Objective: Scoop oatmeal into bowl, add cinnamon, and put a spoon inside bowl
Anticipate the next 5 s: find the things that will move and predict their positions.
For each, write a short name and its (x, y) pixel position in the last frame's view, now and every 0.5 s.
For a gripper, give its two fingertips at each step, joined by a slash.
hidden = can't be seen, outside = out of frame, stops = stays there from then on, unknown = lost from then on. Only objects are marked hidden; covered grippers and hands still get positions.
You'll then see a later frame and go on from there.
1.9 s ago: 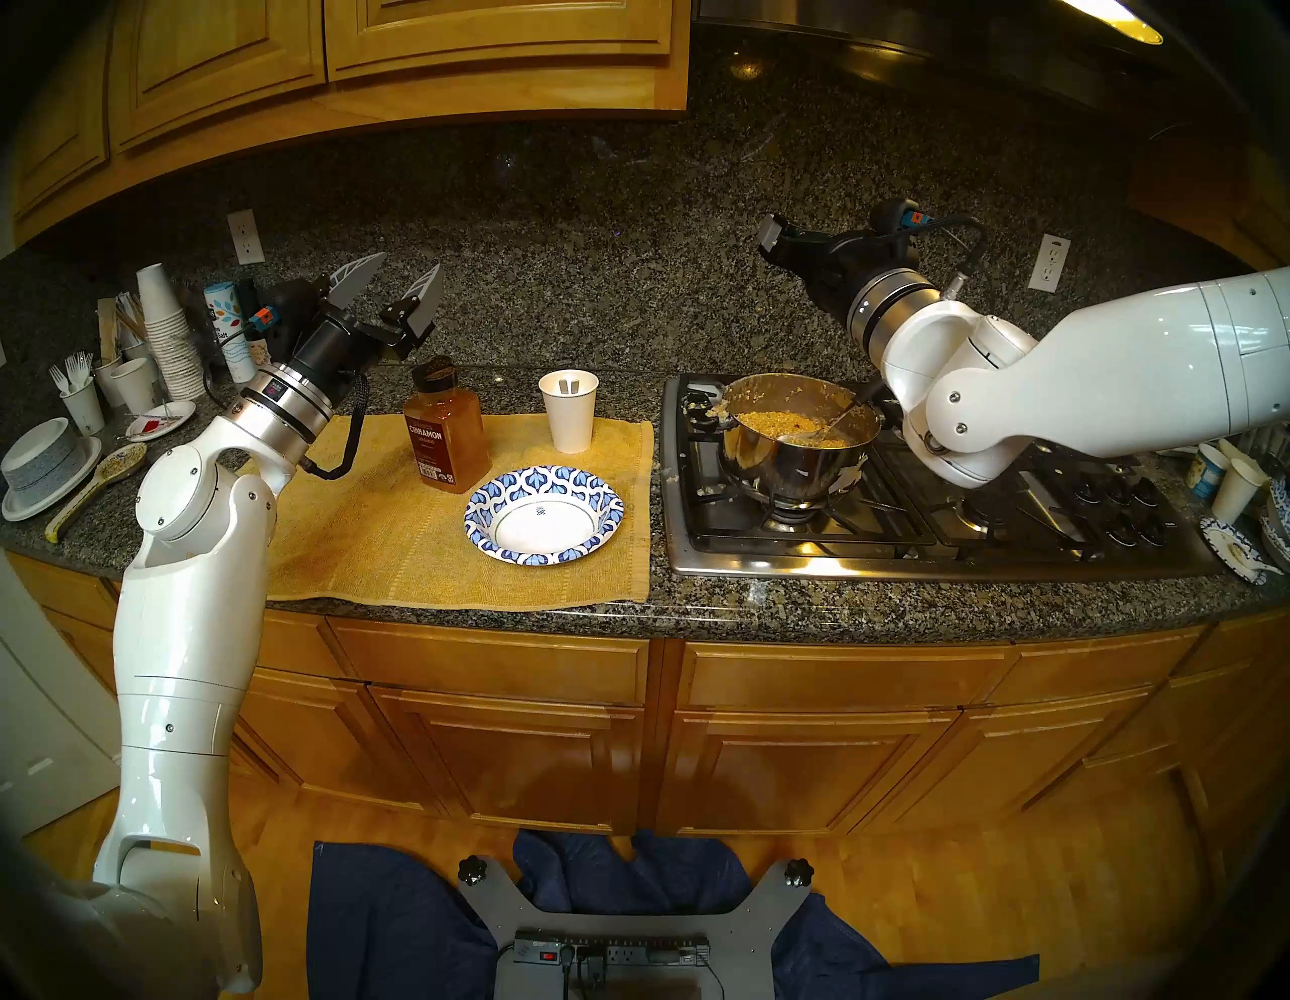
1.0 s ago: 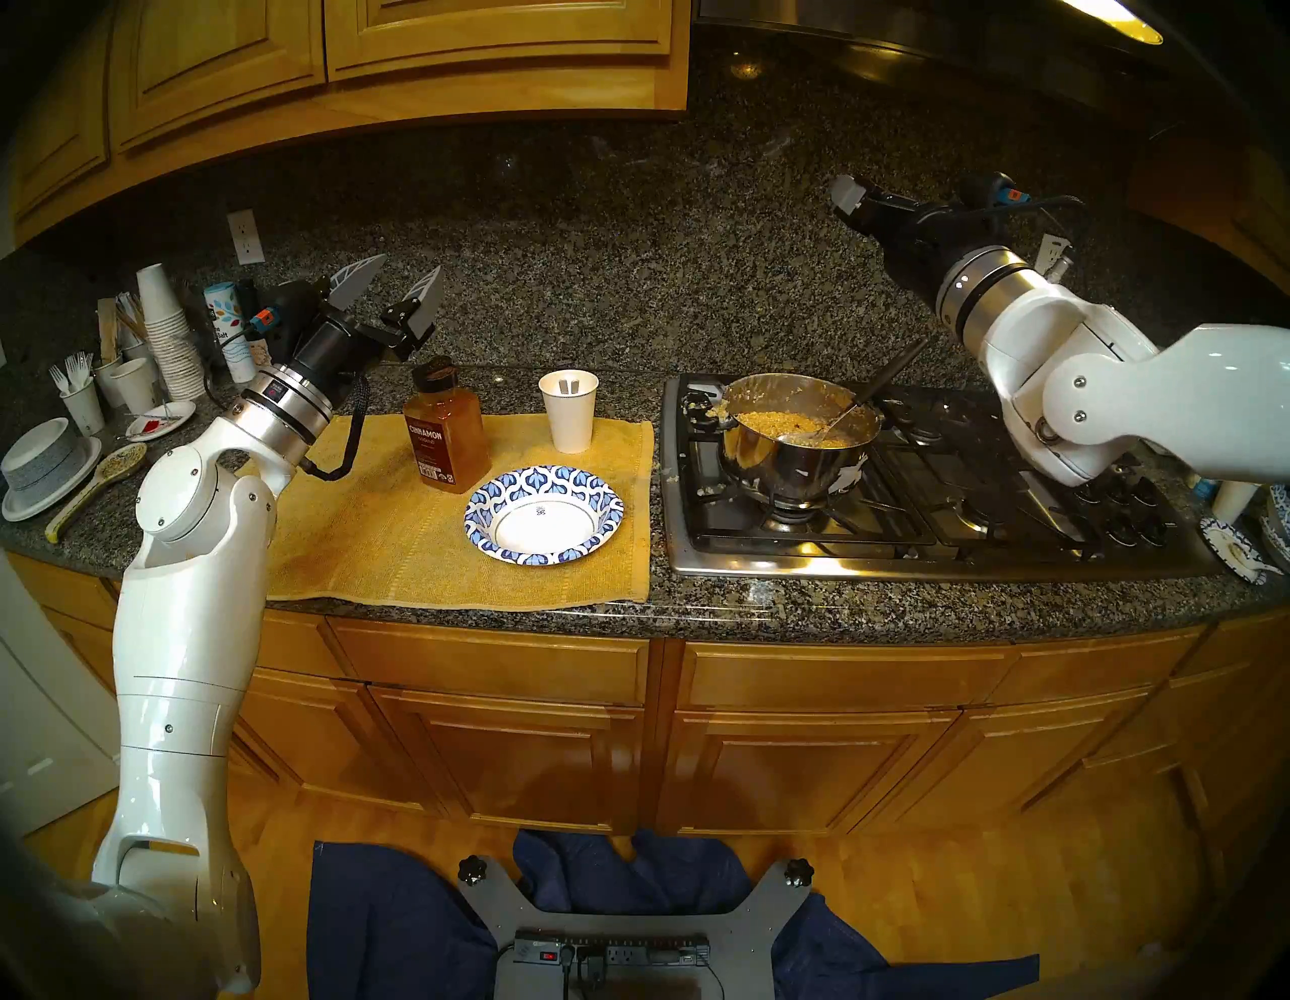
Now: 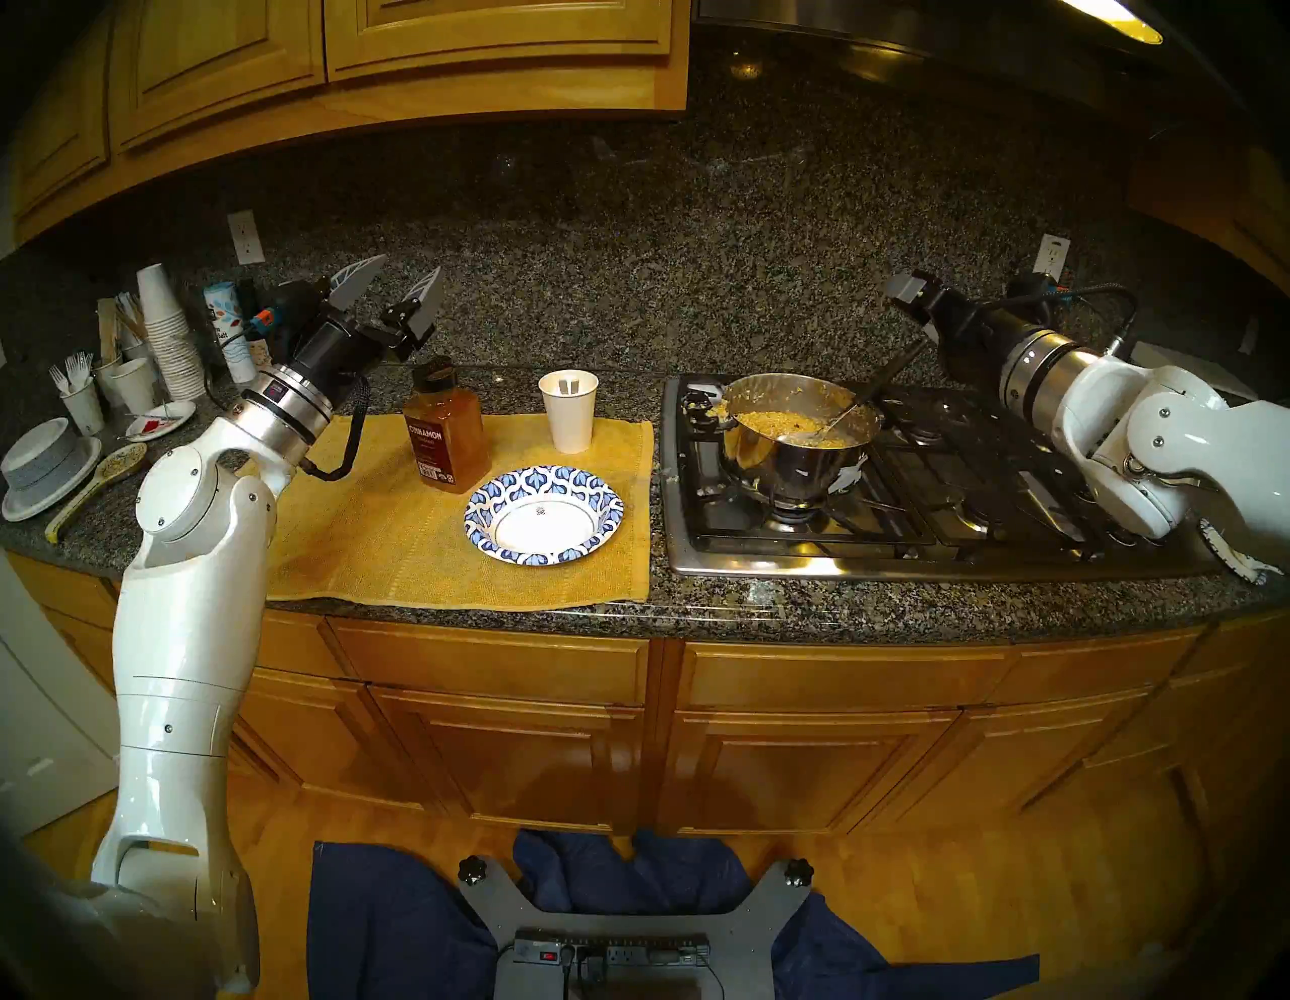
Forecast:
robot's right gripper: (952, 327)/(913, 286) (937, 354)/(904, 313) (920, 362)/(886, 323) (918, 348)/(884, 309) (926, 358)/(891, 321) (931, 362)/(898, 323) (931, 382)/(897, 346) (925, 387)/(889, 355) (907, 393)/(869, 366) (900, 387)/(863, 361) (891, 379)/(863, 362)

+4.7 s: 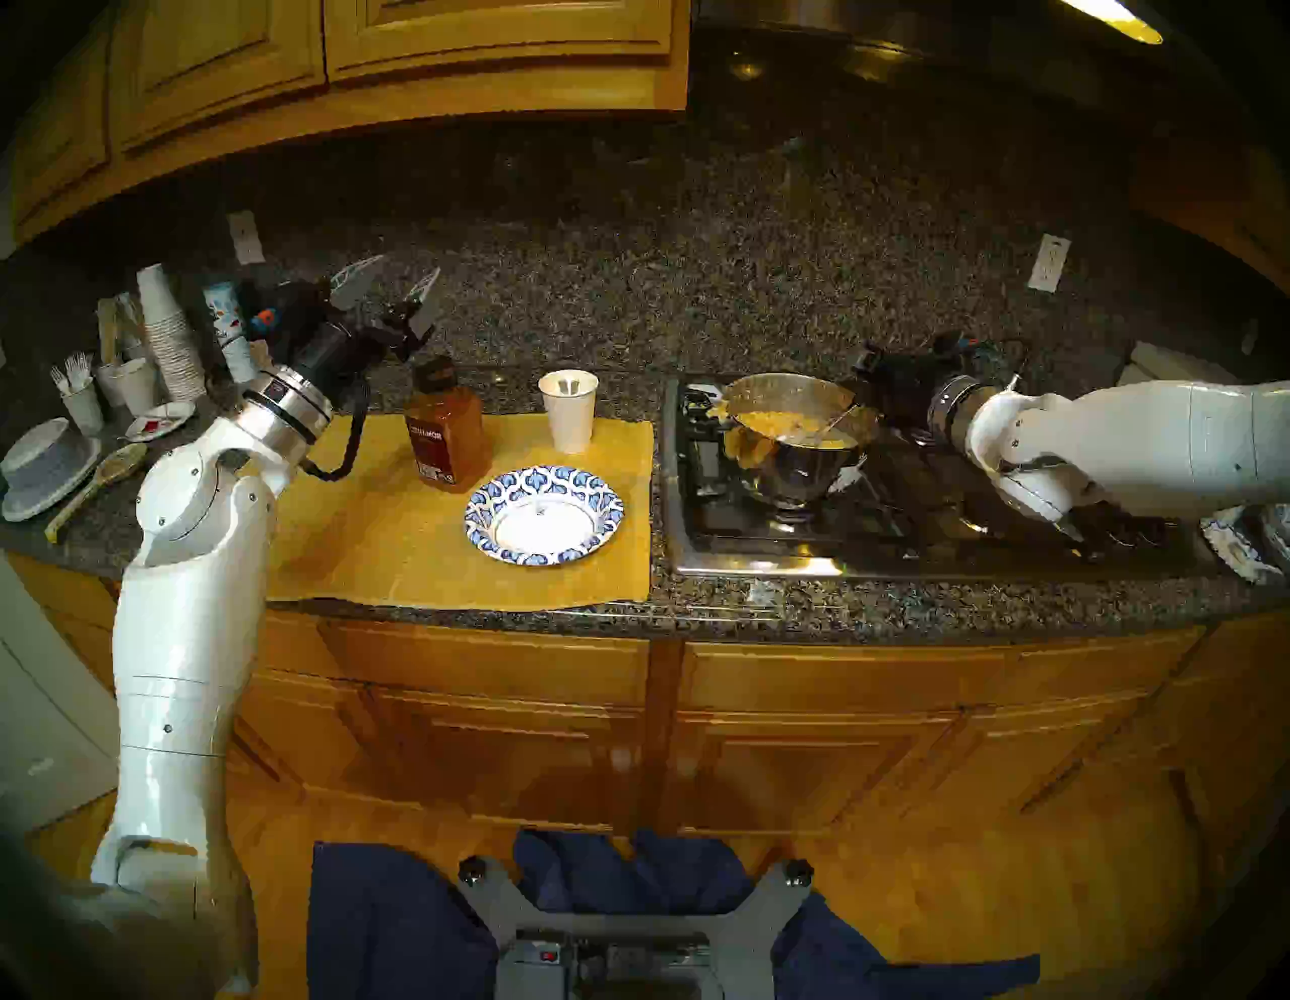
metal serving spoon with black handle: (855, 401) (851, 399) (853, 396) (858, 385) (846, 387) (846, 391) (853, 399) (836, 399) (826, 393) (832, 389) (851, 379)
robot's right gripper: (897, 383)/(861, 358) (887, 388)/(859, 372) (877, 382)/(874, 380) (892, 358)/(890, 357) (873, 365)/(871, 365) (868, 374)/(867, 373) (879, 377)/(878, 375) (871, 374)/(870, 372) (855, 369)/(854, 367) (877, 359)/(876, 357) (893, 354)/(892, 352)

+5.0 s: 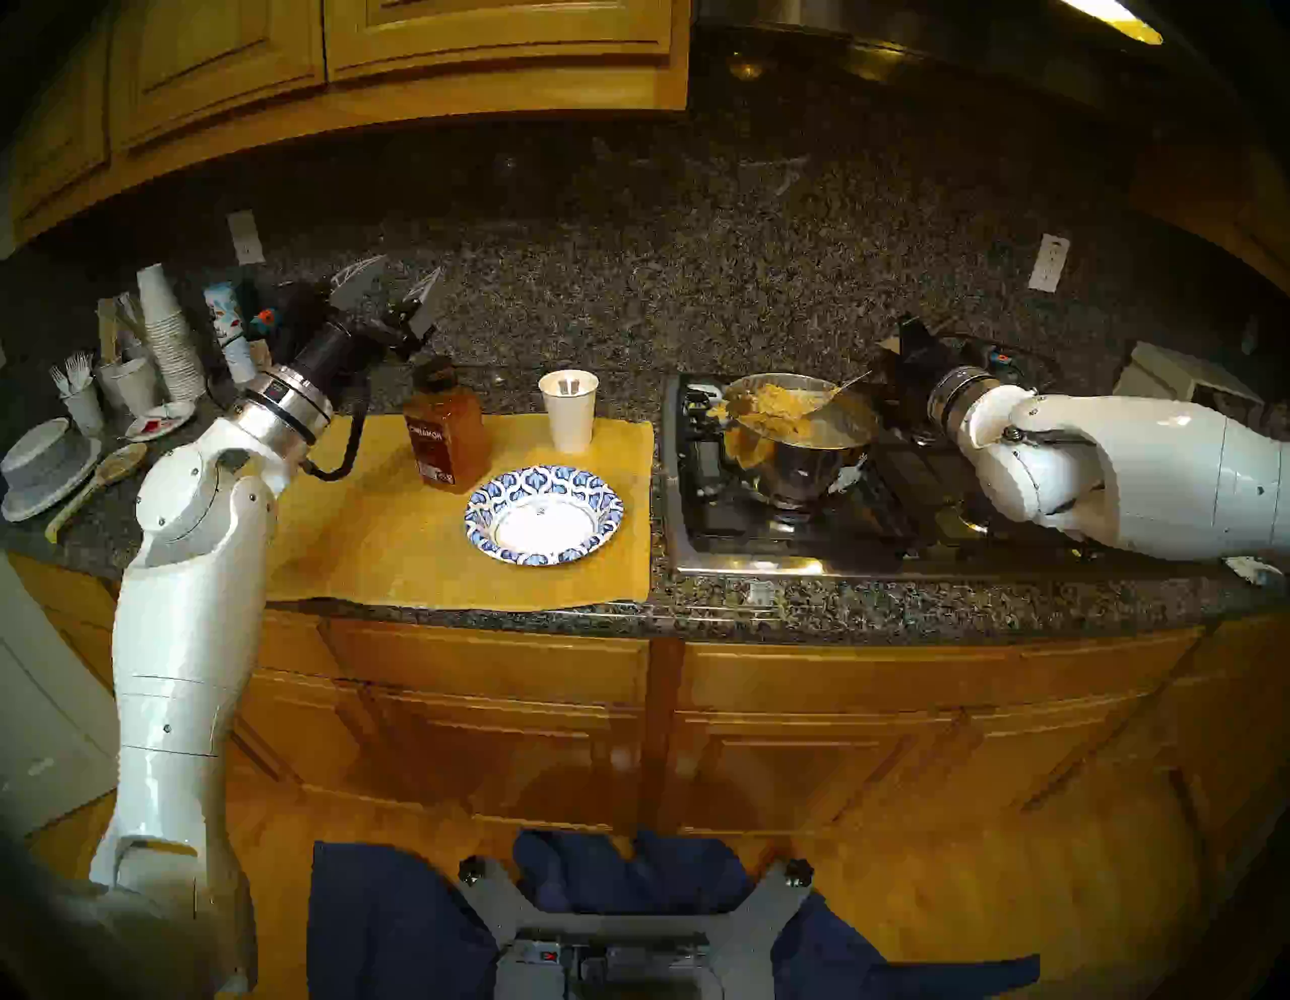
metal serving spoon with black handle: (851, 379) (863, 365) (871, 357) (874, 358) (872, 360) (863, 364) (836, 349) (785, 329) (720, 321) (669, 339) (631, 373)
robot's right gripper: (893, 354)/(892, 352) (908, 344)/(908, 342) (916, 336)/(915, 334) (922, 339)/(922, 337) (922, 341)/(922, 339) (913, 343)/(912, 341) (891, 336)/(891, 334) (848, 302)/(848, 300) (777, 284)/(776, 282) (725, 297)/(724, 295) (688, 325)/(687, 323)

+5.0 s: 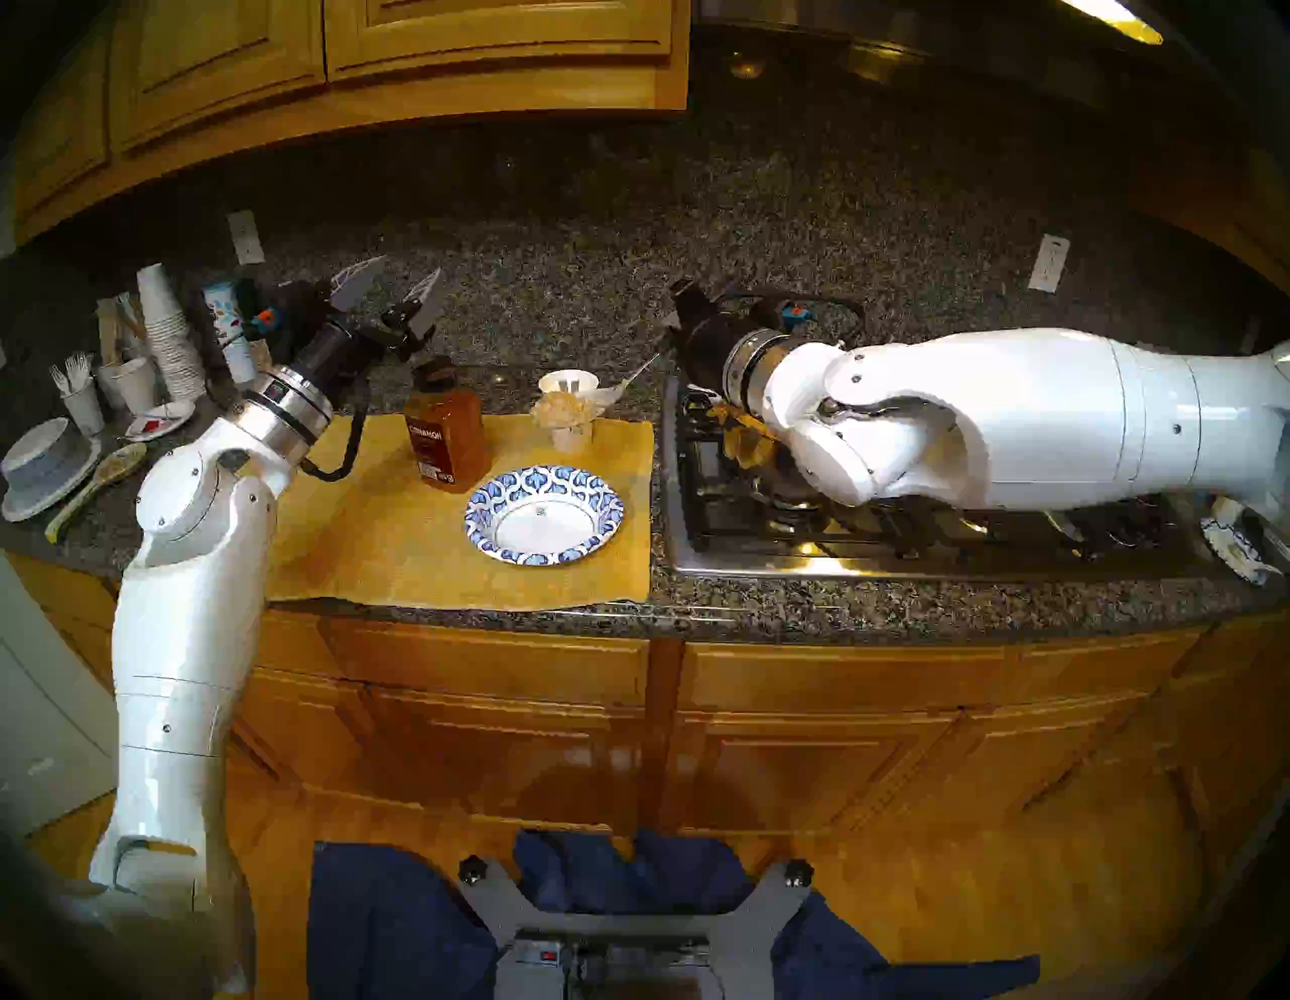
metal serving spoon with black handle: (631, 373) (613, 397) (597, 409) (584, 425) (587, 446) (566, 448) (564, 442) (561, 436) (559, 436) (560, 457) (567, 436)
robot's right gripper: (688, 325)/(687, 323) (663, 346)/(662, 344) (640, 355)/(638, 353) (617, 366)/(615, 365) (608, 396)/(606, 396) (583, 395)/(581, 396) (568, 405)/(566, 406) (570, 385)/(568, 387) (565, 392)/(564, 394) (566, 427)/(564, 429) (573, 412)/(571, 415)

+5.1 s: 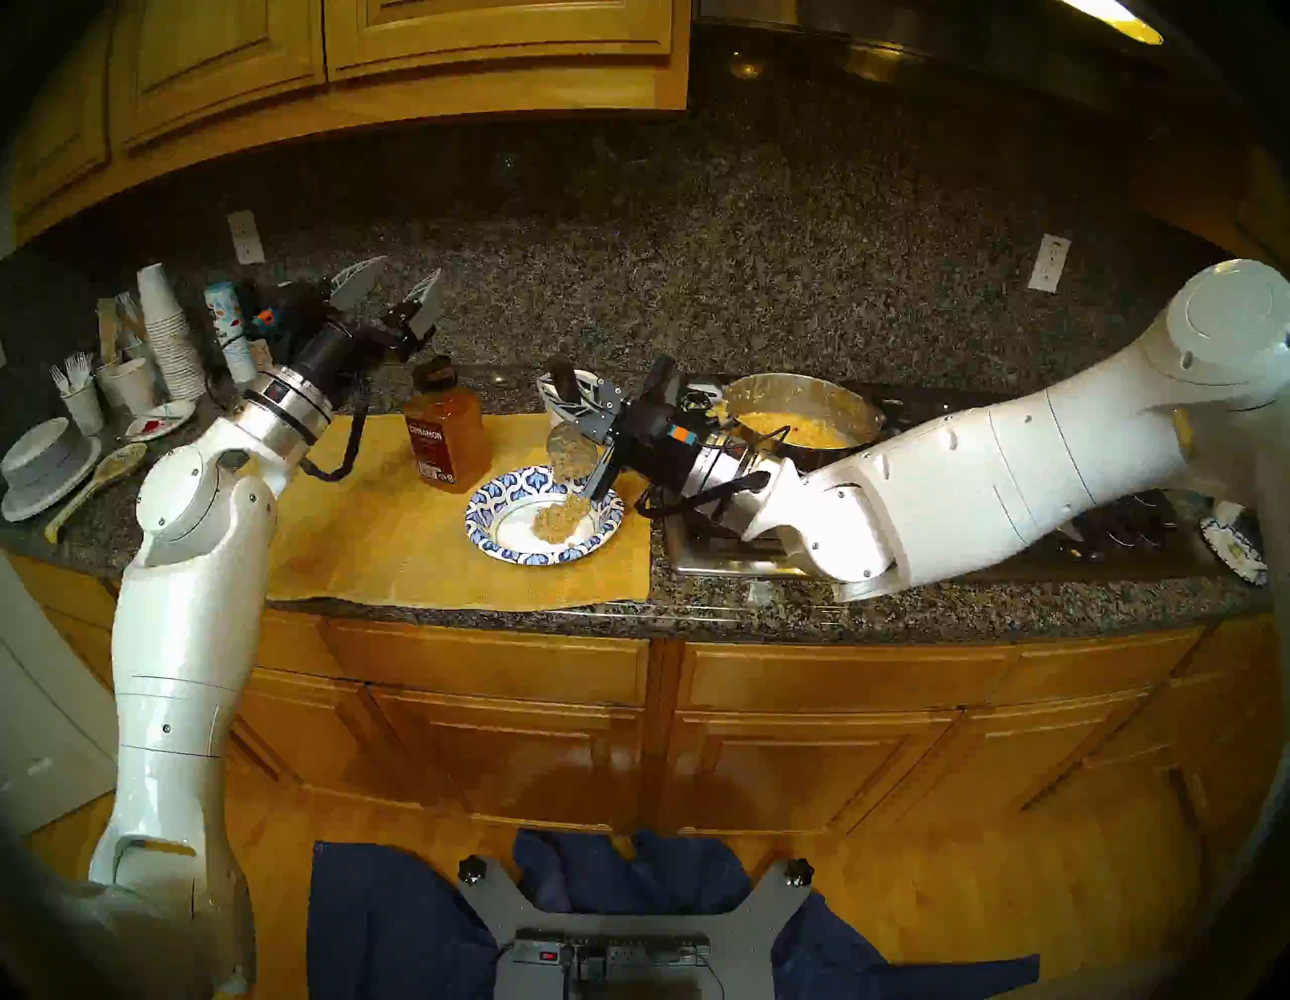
metal serving spoon with black handle: (568, 429) (562, 445) (563, 442) (565, 436) (570, 427) (575, 417) (590, 384) (622, 362) (692, 330) (772, 311) (828, 318)
robot's right gripper: (574, 404)/(573, 407) (571, 404)/(570, 407) (565, 443)/(564, 446) (570, 419)/(568, 421) (574, 413)/(573, 415) (582, 405)/(580, 407) (611, 347)/(609, 348) (652, 316)/(650, 316) (728, 286)/(726, 285) (826, 269)/(825, 267) (877, 287)/(876, 285)

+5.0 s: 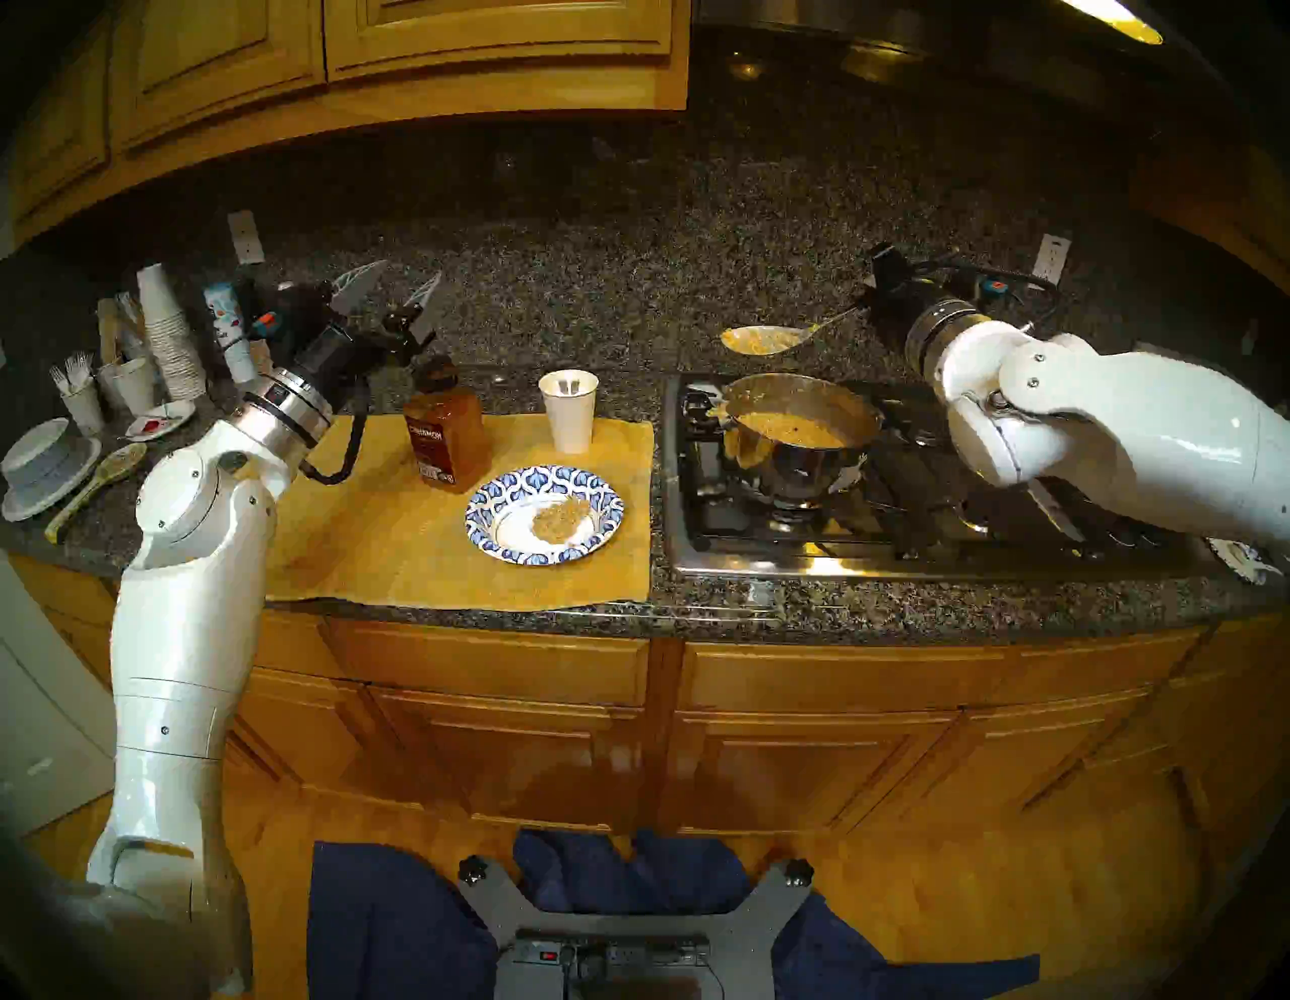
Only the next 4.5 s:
metal serving spoon with black handle: (828, 318) (842, 341) (853, 353) (849, 354) (847, 360) (845, 357) (832, 361) (832, 373) (826, 381) (826, 389)
robot's right gripper: (877, 287)/(876, 285) (904, 302)/(904, 300) (902, 312)/(901, 311) (893, 310)/(891, 309) (883, 318)/(882, 318) (881, 313)/(879, 313) (859, 318)/(857, 319) (853, 338)/(851, 338) (846, 353)/(845, 353) (847, 360)/(846, 359)

